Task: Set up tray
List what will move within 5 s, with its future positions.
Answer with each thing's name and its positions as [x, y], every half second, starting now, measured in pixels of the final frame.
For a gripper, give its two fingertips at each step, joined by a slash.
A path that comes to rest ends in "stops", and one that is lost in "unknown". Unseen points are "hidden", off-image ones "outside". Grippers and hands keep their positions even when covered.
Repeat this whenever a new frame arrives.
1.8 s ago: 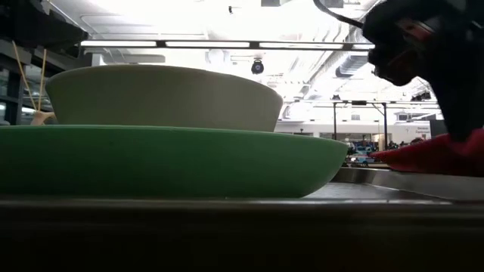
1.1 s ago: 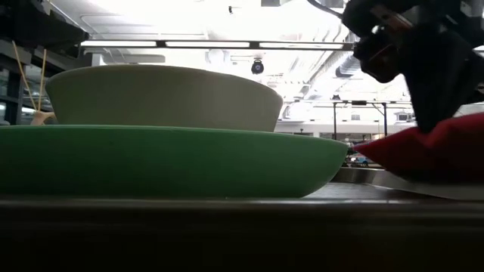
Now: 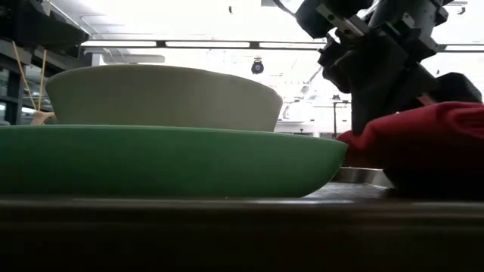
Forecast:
red cloth napkin: [430, 147] [425, 163] [417, 173] [412, 179] [412, 180] [412, 180] [413, 180] [413, 180] [413, 182] stops
robot's right gripper: [357, 132]/[357, 132] [358, 145]/[358, 145] [341, 156]/[341, 156] [338, 159]/[338, 159] [342, 158]/[342, 158] [346, 157]/[346, 157] [346, 157]/[346, 157] [346, 156]/[346, 156] [346, 156]/[347, 156] [349, 157]/[355, 161] [346, 154]/[363, 166]

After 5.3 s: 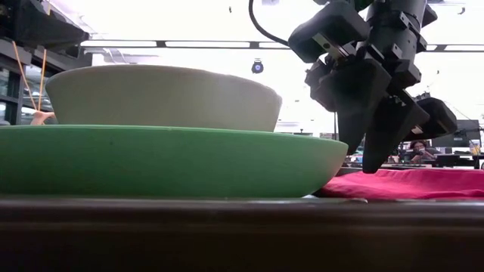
robot's right gripper: [346, 153]/[363, 166] [345, 126]/[361, 140] [357, 114]/[369, 126] [397, 101]/[405, 106] [401, 105]/[408, 108] [380, 115]/[386, 116] [391, 120]/[397, 119] [390, 137]/[396, 136] [393, 161]/[399, 161] [388, 162]/[394, 162] [387, 173]/[393, 173]

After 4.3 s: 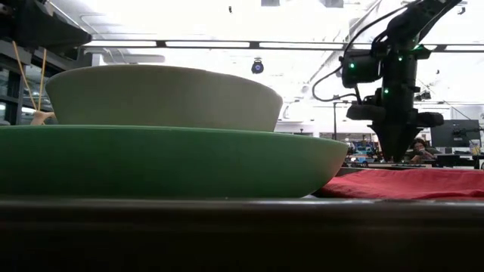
robot's right gripper: [388, 161]/[395, 161] [386, 170]/[393, 170] [385, 172]/[391, 172] [381, 172]/[386, 171] [386, 176]/[392, 175] [382, 175]/[388, 175] [385, 183]/[391, 182] [386, 183]/[389, 182] stops

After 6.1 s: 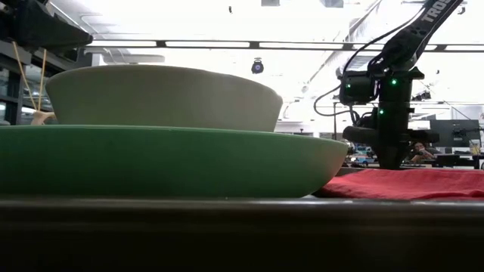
robot's right gripper: [386, 181]/[387, 181] [386, 179]/[387, 179] [389, 174]/[390, 174] [388, 174]/[390, 174] [379, 173]/[387, 174] [382, 178]/[388, 178] [386, 179]/[386, 179] [385, 179]/[386, 179] [382, 175]/[383, 175] [387, 175]/[388, 175] [394, 174]/[394, 174]

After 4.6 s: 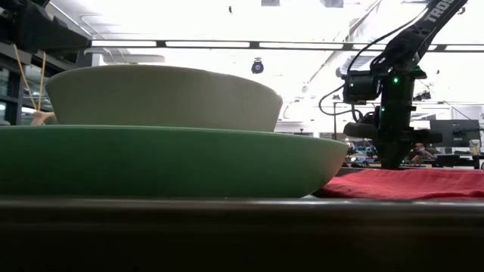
robot's right gripper: [387, 175]/[388, 175] [395, 171]/[396, 171] [397, 163]/[397, 164] [401, 164]/[402, 164] [404, 165]/[405, 165] [404, 165]/[405, 165] [405, 165]/[407, 165] [405, 165]/[417, 166] [395, 174]/[409, 174] [395, 185]/[409, 184] [395, 185]/[407, 184]

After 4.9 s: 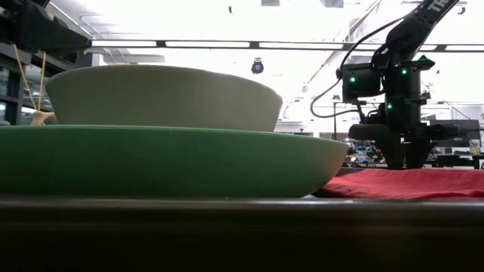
metal utensil: hidden hidden hidden hidden hidden hidden hidden hidden [416, 165] [420, 152] [425, 138]
robot's right gripper: [395, 185]/[407, 184] [388, 183]/[399, 183] [388, 183]/[396, 183] [391, 183]/[396, 183] [395, 184]/[397, 184] [397, 184]/[398, 184] [399, 183]/[400, 183] [406, 180]/[407, 180] [412, 176]/[412, 176] [416, 155]/[416, 155] [413, 145]/[413, 145]

